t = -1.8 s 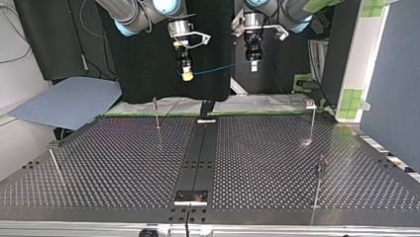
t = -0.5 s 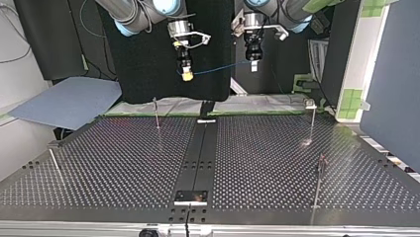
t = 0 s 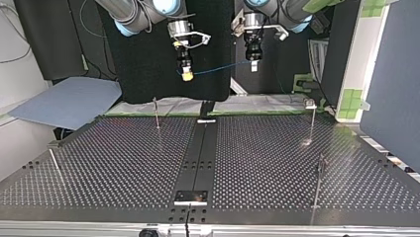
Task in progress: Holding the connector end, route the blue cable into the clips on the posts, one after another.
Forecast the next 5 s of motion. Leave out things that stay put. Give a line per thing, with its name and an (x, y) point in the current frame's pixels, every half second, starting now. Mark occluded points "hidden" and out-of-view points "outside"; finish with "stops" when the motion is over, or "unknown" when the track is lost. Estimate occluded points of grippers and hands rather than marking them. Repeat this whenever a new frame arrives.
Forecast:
blue cable: (235, 64) (235, 64) (235, 64) (235, 64) (235, 64) (235, 63) (239, 61) (239, 61) (238, 65) (242, 73) (249, 79)
robot's left gripper: (253, 68) (253, 68) (253, 68) (253, 68) (253, 66) (253, 65) (253, 65) (254, 65) (256, 70) (267, 73) (277, 83)
robot's right gripper: (188, 75) (188, 75) (188, 75) (188, 75) (188, 75) (188, 75) (198, 71) (193, 68) (184, 70) (186, 88) (188, 100)

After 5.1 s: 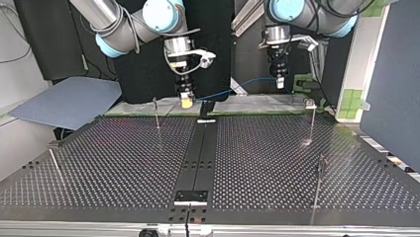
blue cable: (251, 81) (261, 92) (270, 101) (272, 104) (275, 110) (286, 125) (295, 133) (300, 136) (302, 140) (303, 146) (304, 149)
robot's left gripper: (279, 85) (293, 96) (313, 109) (314, 117) (310, 121) (321, 133) (330, 141) (338, 147) (338, 151) (348, 158) (351, 164)
robot's right gripper: (189, 101) (198, 108) (203, 117) (206, 129) (214, 139) (223, 144) (230, 147) (239, 147) (236, 148) (232, 152) (228, 153)

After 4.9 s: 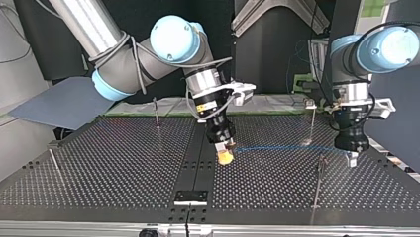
blue cable: (304, 148) (303, 151) (301, 152) (302, 153) (301, 156) (300, 160) (298, 163) (298, 162) (297, 160) stops
robot's left gripper: (351, 163) (348, 170) (342, 170) (343, 176) (341, 176) (340, 180) (345, 183) (346, 182) (347, 179) (334, 174) (327, 158)
robot's right gripper: (228, 153) (228, 152) (222, 154) (221, 156) (216, 159) (210, 162) (206, 168) (206, 166) stops

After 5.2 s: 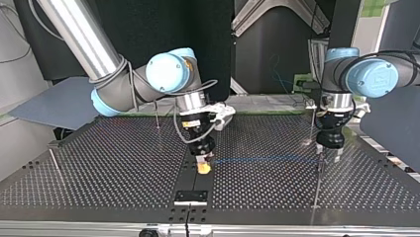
robot's left gripper: (327, 154) (327, 145) (332, 139) (323, 142) (326, 138) (326, 143) (318, 141) (322, 141) (322, 141) (322, 142) (315, 140)

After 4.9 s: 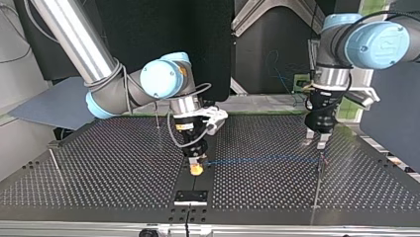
robot's left gripper: (314, 139) (320, 145) (312, 148) (299, 149) (293, 155) (273, 167) (269, 166) (284, 167) (287, 170) (294, 172) (287, 170)

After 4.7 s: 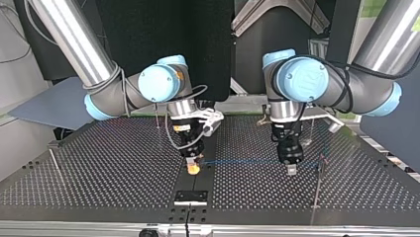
blue cable: (294, 162) (296, 162) (299, 162) (298, 163) (297, 160) (295, 157) (293, 154) (291, 151) (289, 149) (286, 147) (284, 145)
robot's left gripper: (291, 171) (280, 167) (257, 155) (244, 147) (234, 139) (226, 132) (223, 132) (220, 123) (216, 117) (211, 109) (209, 99)
robot's right gripper: (197, 164) (196, 160) (191, 142) (191, 130) (189, 121) (184, 116) (182, 111) (181, 104) (179, 102) (176, 97) (173, 88)

